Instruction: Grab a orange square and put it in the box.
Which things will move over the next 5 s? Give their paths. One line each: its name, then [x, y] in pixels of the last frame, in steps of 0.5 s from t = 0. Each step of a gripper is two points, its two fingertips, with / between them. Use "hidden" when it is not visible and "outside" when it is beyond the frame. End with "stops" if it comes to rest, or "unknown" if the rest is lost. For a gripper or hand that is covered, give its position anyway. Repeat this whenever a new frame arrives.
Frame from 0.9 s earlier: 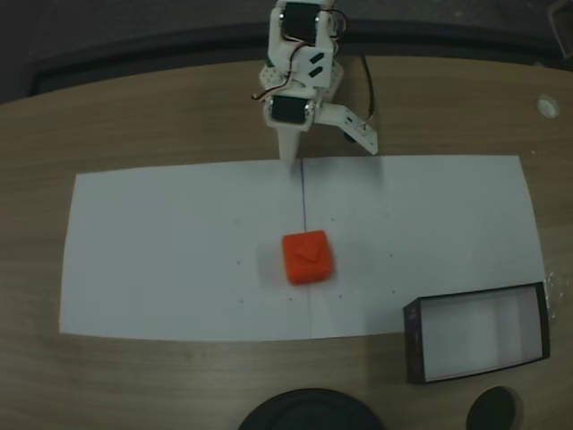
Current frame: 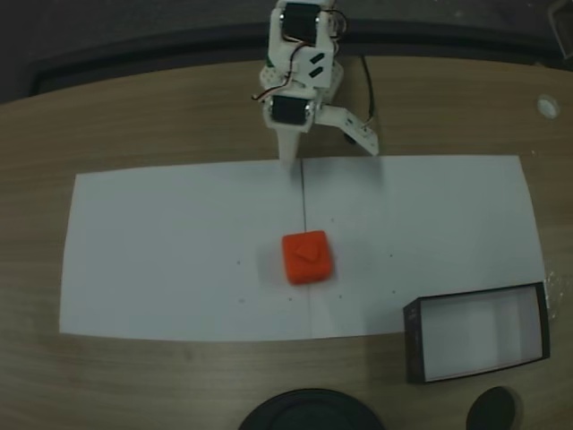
orange cube: [307, 257] [307, 257] [307, 257] [307, 257] [311, 252] [357, 272] [502, 283] [490, 324] [477, 334] [467, 340] [463, 344]
gripper: [282, 184]/[282, 184] [285, 154]/[295, 174] [324, 210]/[325, 190] [304, 268]/[311, 217] [314, 284]/[314, 251] [344, 312]/[341, 287] [554, 284]/[527, 283] [530, 332]/[512, 322] [515, 343]/[500, 330] [505, 344]/[480, 316] [483, 294]/[483, 294]

